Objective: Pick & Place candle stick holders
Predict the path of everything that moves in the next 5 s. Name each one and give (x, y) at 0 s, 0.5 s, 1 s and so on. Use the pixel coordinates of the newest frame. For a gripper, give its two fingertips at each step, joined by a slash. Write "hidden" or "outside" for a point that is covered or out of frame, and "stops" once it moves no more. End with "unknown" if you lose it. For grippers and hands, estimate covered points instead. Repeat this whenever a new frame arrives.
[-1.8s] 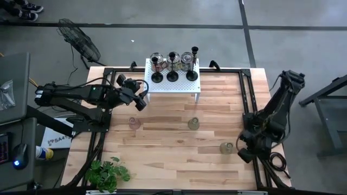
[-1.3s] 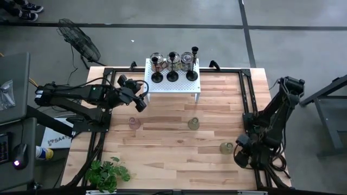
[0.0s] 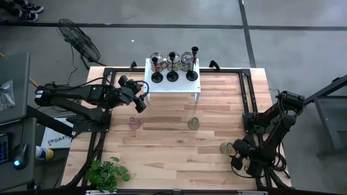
green glass candlestick holder: (226, 148) (226, 148) (226, 148) hidden hidden hidden hidden hidden (206, 97) (198, 88) (190, 86)
robot's right gripper: (229, 155)/(235, 145) (223, 151)/(228, 141) (221, 150)/(226, 140) (222, 147)/(225, 142) (221, 146)/(223, 142) (218, 140)/(220, 137) (214, 130)/(216, 126) (205, 110)/(207, 106) (200, 94)/(202, 91) (195, 84)/(197, 81) (184, 81)/(187, 78)

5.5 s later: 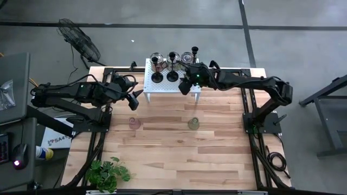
robot's right gripper: (181, 79)/(184, 76) (180, 79)/(183, 76) (180, 79)/(183, 76) (180, 80)/(184, 75) (181, 78)/(187, 72) (190, 79)/(195, 73) (195, 80)/(200, 73) (197, 95)/(201, 88) (198, 93)/(198, 93) (192, 92)/(192, 92) (192, 89)/(192, 89)

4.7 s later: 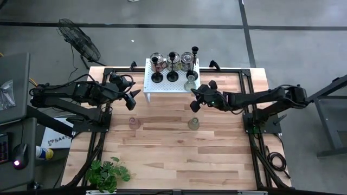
robot's left gripper: (136, 83)/(140, 90) (136, 83)/(140, 90) (135, 83)/(140, 90) (134, 84)/(139, 90) (134, 84)/(139, 90) (135, 85)/(139, 91) (135, 85)/(140, 92) (135, 85)/(140, 92) (135, 85)/(140, 92) (137, 88)/(141, 95) (138, 91)/(141, 99)
robot's right gripper: (192, 91)/(192, 91) (192, 88)/(192, 88) (191, 88)/(191, 88) (200, 96)/(200, 96) (205, 118)/(207, 112) (202, 129)/(206, 119) (197, 128)/(202, 118) (196, 128)/(200, 119) (191, 126)/(196, 117) (191, 124)/(194, 119) (192, 123)/(193, 120)

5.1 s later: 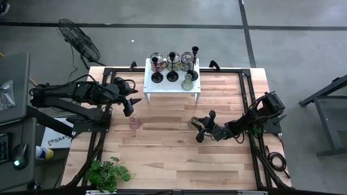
green glass candlestick holder: (193, 123) (183, 125) (179, 111) (176, 98) (172, 84) stops
robot's right gripper: (191, 122)/(193, 120) (182, 123)/(183, 120) (166, 109)/(168, 106) (167, 87)/(170, 84) (169, 81)/(172, 79) (169, 81)/(172, 79) (171, 79)/(174, 78) (171, 80)/(174, 78) (171, 80)/(175, 78) stops

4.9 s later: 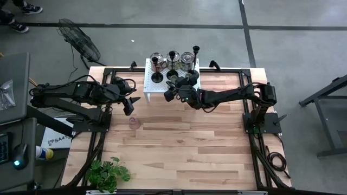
robot's right gripper: (169, 81)/(176, 77) (168, 80)/(175, 76) (168, 78)/(175, 73) (174, 75)/(181, 70) (174, 92)/(177, 87) (177, 100)/(177, 100) (173, 104)/(173, 104) (171, 96)/(171, 96) (172, 92)/(172, 92) (172, 91)/(172, 91) (173, 89)/(173, 89)

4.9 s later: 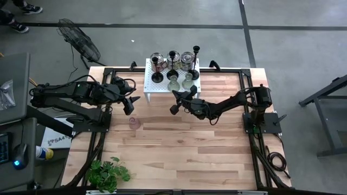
robot's left gripper: (136, 89)/(140, 97) (136, 89)/(140, 97) (136, 89)/(140, 97) (131, 93)/(135, 100) (129, 109)/(133, 115) (127, 116)/(131, 122) (128, 120)/(132, 125) (126, 121)/(135, 130) (128, 119)/(138, 127) (130, 119)/(140, 125) (132, 119)/(139, 123)
robot's right gripper: (173, 90)/(173, 90) (173, 89)/(174, 89) (174, 90)/(174, 90) (180, 101)/(181, 99) (195, 108)/(199, 103) (200, 113)/(204, 108) stops

